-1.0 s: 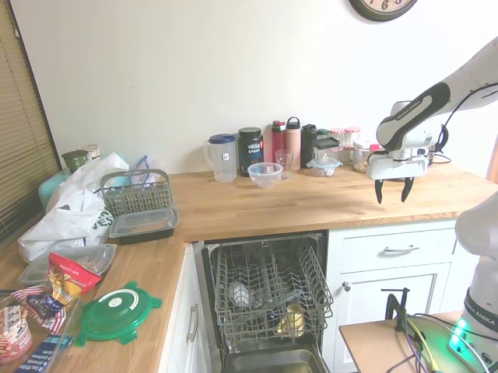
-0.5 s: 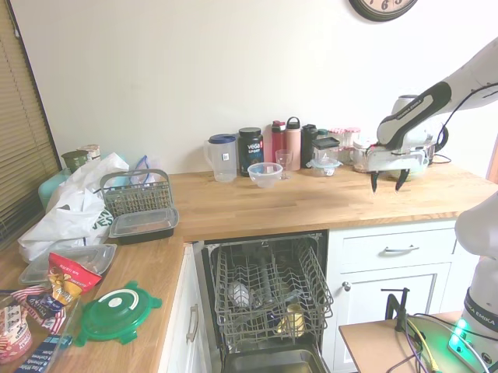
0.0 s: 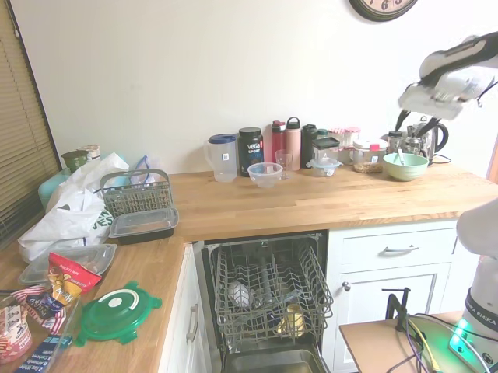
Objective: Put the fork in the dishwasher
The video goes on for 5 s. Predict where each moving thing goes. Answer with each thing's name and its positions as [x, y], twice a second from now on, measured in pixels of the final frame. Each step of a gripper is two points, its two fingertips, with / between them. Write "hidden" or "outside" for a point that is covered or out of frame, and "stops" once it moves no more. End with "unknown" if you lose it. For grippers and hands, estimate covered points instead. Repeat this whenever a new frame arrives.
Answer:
silver fork: [402, 162] [402, 162] [402, 162] [402, 162] [402, 162] [402, 162] [404, 159] [406, 147] [408, 137] [405, 132] [388, 152]
gripper: [418, 135]/[397, 130] [429, 133]/[408, 129] [423, 148]/[404, 145] [417, 152]/[398, 150] [413, 160]/[399, 159] [408, 162]/[401, 162] [404, 161]/[404, 161] [409, 139]/[409, 139] [406, 130]/[406, 130] [402, 125]/[402, 125] [380, 143]/[380, 143]

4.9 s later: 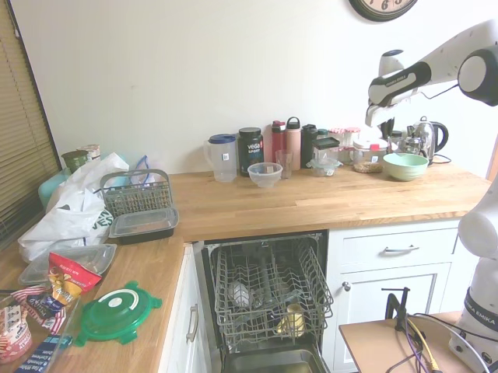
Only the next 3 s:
silver fork: [391, 146] [366, 192] [370, 244] [357, 264] [333, 266] [309, 270] [286, 274]
gripper: [383, 139]/[383, 139] [357, 178]/[357, 179] [359, 248]/[359, 248] [348, 245]/[348, 246] [313, 261]/[313, 261] [281, 281]/[281, 281] [276, 273]/[276, 273]

